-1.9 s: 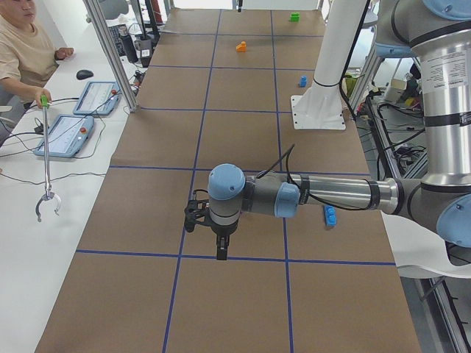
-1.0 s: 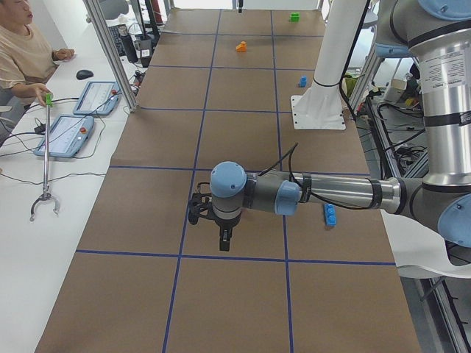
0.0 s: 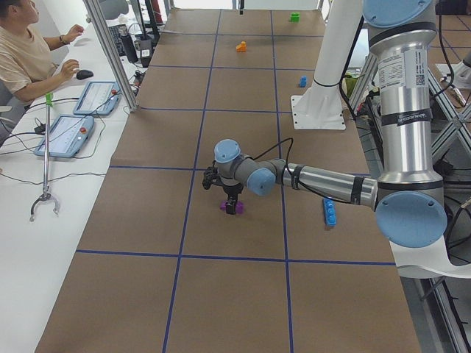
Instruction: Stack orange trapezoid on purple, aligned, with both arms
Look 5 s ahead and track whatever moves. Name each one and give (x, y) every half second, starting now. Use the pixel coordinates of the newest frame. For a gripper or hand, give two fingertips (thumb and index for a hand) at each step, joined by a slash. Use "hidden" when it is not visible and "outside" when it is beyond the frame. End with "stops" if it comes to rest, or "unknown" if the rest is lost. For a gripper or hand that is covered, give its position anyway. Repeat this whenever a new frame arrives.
purple trapezoid block: (233, 207) (233, 207) (233, 207) (232, 186) (230, 144) (228, 123) (226, 116) (224, 110) stops
hand on the right: (80, 34)/(83, 31) (77, 35)/(80, 32) (74, 36)/(78, 33) (71, 36)/(75, 33) (67, 35)/(72, 31) (70, 31)/(74, 27) (77, 26)/(80, 21) (83, 21)/(85, 15) (87, 19)/(88, 13) (89, 20)/(90, 15) (79, 23)/(86, 29)
robot's left gripper: (234, 214)/(240, 196) (233, 217)/(238, 199) (234, 215)/(238, 201) (240, 198)/(242, 191) (234, 146)/(234, 140) (232, 108)/(231, 104) (229, 102)/(229, 98) (228, 106)/(228, 102) stops

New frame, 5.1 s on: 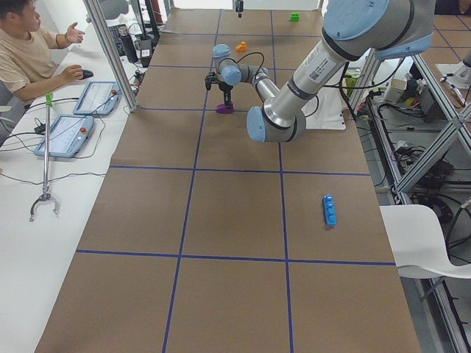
orange trapezoid block: (241, 47) (241, 47) (241, 47) (241, 47) (241, 47) (241, 47) (240, 45) (240, 43) (235, 45) (231, 49) hidden
hand on the right: (77, 24)/(85, 32) (83, 35)/(91, 39) (90, 46)/(96, 45) (93, 52)/(99, 48) stops
robot's left gripper: (229, 108)/(229, 104) (228, 108)/(228, 98) (224, 99)/(224, 87) (225, 101)/(225, 90) (226, 101)/(225, 90) (226, 100)/(226, 89) (226, 101)/(226, 90) (226, 101)/(226, 90) (229, 117)/(231, 104) (232, 143)/(236, 129) (231, 152)/(235, 137)
robot's right gripper: (240, 16)/(237, 11) (240, 17)/(237, 11) (240, 18)/(237, 13) (242, 32)/(239, 27) (240, 43)/(239, 37) (241, 47)/(240, 40) (242, 50)/(241, 45) (241, 47)/(241, 44) (234, 46)/(234, 44) (233, 67)/(233, 65) (235, 90)/(235, 86)

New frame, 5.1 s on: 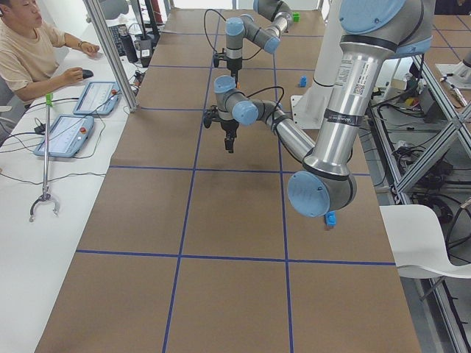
robot's left gripper: (231, 152)/(235, 138) (231, 152)/(234, 137) (231, 151)/(234, 137) (231, 151)/(234, 137) (231, 151)/(234, 137) (231, 151)/(234, 137) (231, 151)/(234, 137) (231, 151)/(234, 137) (231, 150)/(234, 136) (231, 150)/(234, 135) (225, 159)/(230, 144)
robot's right gripper: (234, 92)/(234, 89) (230, 97)/(230, 93) (229, 98)/(229, 94) (229, 102)/(229, 99) (229, 102)/(228, 98) (228, 103)/(228, 99) (229, 104)/(229, 100) (230, 105)/(230, 101) (229, 105)/(228, 98) (230, 93)/(229, 82) (230, 62)/(230, 53)

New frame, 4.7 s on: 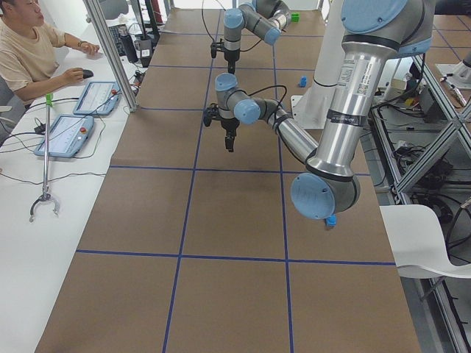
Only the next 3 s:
robot's left gripper: (231, 151)/(234, 137) (221, 168)/(226, 152) (205, 207)/(215, 186) (200, 243)/(210, 218) stops
robot's right gripper: (230, 82)/(231, 71) (228, 49)/(228, 40) (228, 17)/(227, 9) (233, 6)/(231, 0) stops

